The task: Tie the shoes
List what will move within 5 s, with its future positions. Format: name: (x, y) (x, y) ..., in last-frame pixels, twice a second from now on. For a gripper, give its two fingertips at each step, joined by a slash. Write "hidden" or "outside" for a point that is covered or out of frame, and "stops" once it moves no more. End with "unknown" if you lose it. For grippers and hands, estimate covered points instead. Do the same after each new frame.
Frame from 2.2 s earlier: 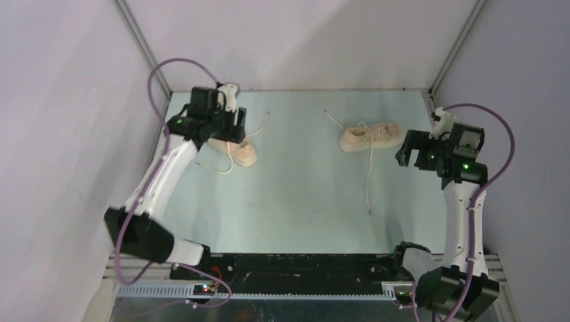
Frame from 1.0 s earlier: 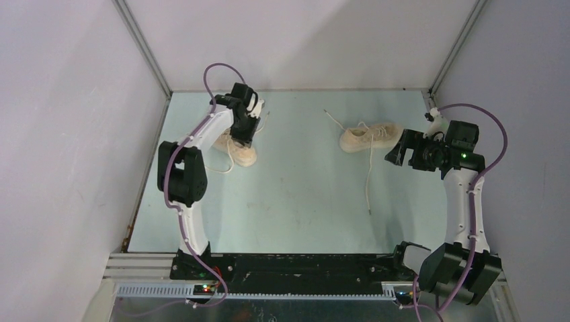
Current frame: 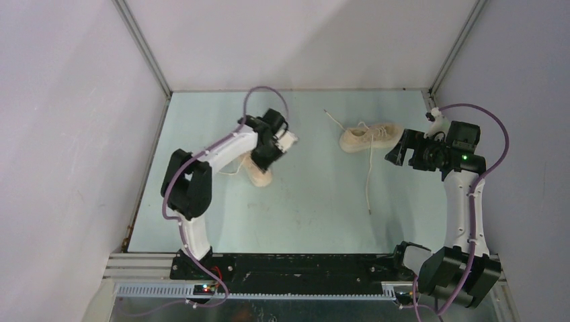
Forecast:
beige lace-up shoe: (254, 164) (282, 200) stops
robot's left gripper: (265, 171)/(265, 171) (288, 222)/(288, 222) (274, 196)/(281, 210) (211, 158)/(227, 157) (177, 175)/(192, 166) (180, 174)/(194, 166) (204, 173)/(215, 169) (253, 164)/(263, 171) (268, 165)/(275, 170) (277, 168)/(279, 170) (279, 170)/(279, 170)
robot's right gripper: (387, 156)/(408, 160) (387, 156)/(409, 159) (379, 152)/(399, 149) (291, 141)/(301, 128) (246, 192)/(253, 182) (250, 193)/(254, 187) (255, 172)/(255, 172) (262, 140)/(262, 140) (260, 146)/(260, 146) (263, 143)/(263, 143) (265, 140)/(265, 140)

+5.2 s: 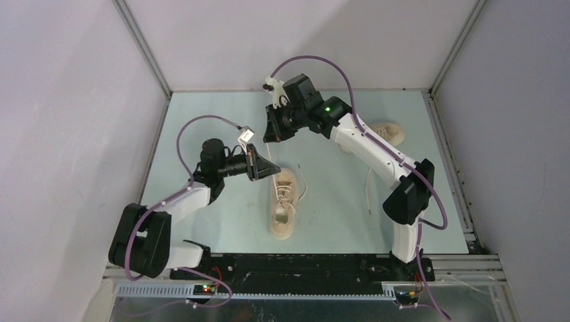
robot's left gripper: (280, 169)/(280, 169) (280, 168)/(280, 168) (273, 175)/(274, 175) (257, 183)/(263, 176) (218, 182)/(223, 175) (216, 189)/(221, 182) (249, 170)/(255, 164) (268, 172)/(275, 172) (282, 165)/(284, 165) (284, 166)/(284, 166) (284, 169)/(284, 169)
robot's right gripper: (265, 140)/(265, 140) (265, 142)/(278, 136) (306, 169)/(312, 165) (289, 159)/(293, 156) (260, 177)/(265, 170) (270, 179)/(272, 176) (273, 160)/(273, 160) (269, 155)/(269, 155) (271, 159)/(271, 159) (290, 161)/(303, 155) (301, 177)/(307, 174)

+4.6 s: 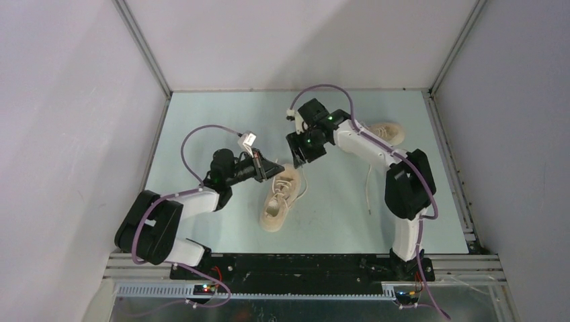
robot's left gripper: (284, 167)/(284, 167) (286, 168)/(286, 168) (282, 167)/(282, 167) (275, 169)/(275, 169) (272, 170)/(272, 170) (273, 170)/(273, 170) (286, 174)/(286, 174) (291, 178)/(292, 180) stops
robot's right gripper: (295, 167)/(307, 162) (302, 178)/(307, 175) (296, 172)/(301, 169) (296, 164)/(302, 159) (303, 173)/(309, 169) (305, 171)/(305, 171) (288, 141)/(288, 141) (281, 141)/(281, 141) (288, 135)/(288, 135) (285, 136)/(285, 136) (291, 132)/(291, 132)

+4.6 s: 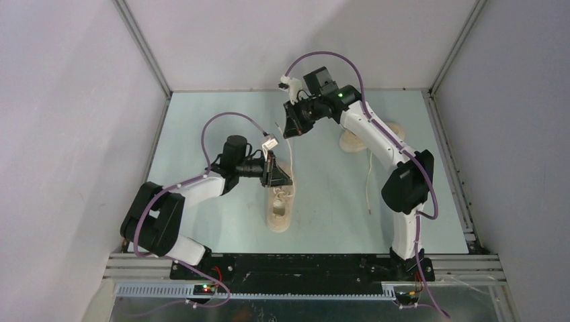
robot's left gripper: (292, 181)/(292, 182) (290, 179)/(290, 180) (289, 176)/(292, 178) (289, 174)/(292, 176) (292, 176)/(296, 179) (291, 185)/(292, 185) (289, 177)/(289, 177) (291, 173)/(291, 173) (287, 171)/(288, 171) stops
robot's right gripper: (285, 136)/(285, 136) (291, 133)/(291, 133) (279, 136)/(279, 136) (279, 136)/(279, 136) (285, 140)/(285, 140) (291, 147)/(291, 147) (295, 140)/(295, 140) (293, 137)/(293, 137) (284, 143)/(284, 143) (281, 144)/(281, 144) (278, 144)/(278, 144)

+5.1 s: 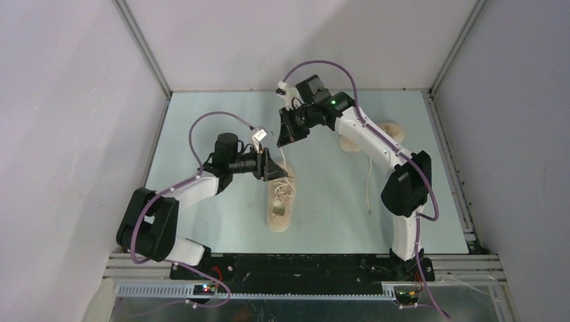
robot's left gripper: (282, 170)/(287, 173) (291, 168)/(298, 173) (295, 180)/(302, 190) (292, 181)/(296, 188) (284, 172)/(284, 172) (286, 173)/(286, 173) (286, 156)/(286, 155) (269, 143)/(275, 142) (257, 176)/(266, 171) (270, 174)/(272, 170) (275, 154)/(275, 154)
robot's right gripper: (279, 145)/(279, 145) (320, 153)/(320, 153) (342, 150)/(342, 150) (344, 148)/(344, 148) (343, 148)/(343, 148) (310, 140)/(310, 140) (291, 146)/(291, 146) (303, 153)/(303, 153) (329, 160)/(329, 160) (328, 161)/(328, 161) (322, 145)/(322, 145)

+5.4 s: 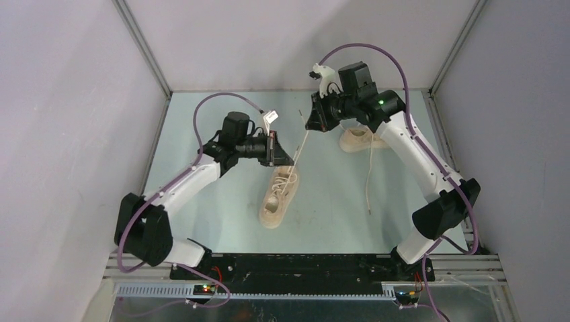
robot's left gripper: (293, 162)/(293, 162) (289, 151)/(289, 151) (289, 151)/(289, 151) (290, 150)/(291, 151) (300, 158)/(303, 162) (306, 168)/(306, 168) (296, 164)/(296, 164) (293, 165)/(293, 165) (290, 163)/(290, 163) (290, 167)/(290, 167) (296, 173)/(298, 174)
robot's right gripper: (306, 127)/(306, 127) (313, 155)/(321, 151) (294, 137)/(301, 136) (288, 141)/(288, 141) (296, 131)/(296, 131) (302, 126)/(302, 126) (325, 142)/(332, 135) (334, 185)/(332, 176) (334, 184)/(332, 181) (325, 165)/(325, 165) (309, 144)/(309, 144)

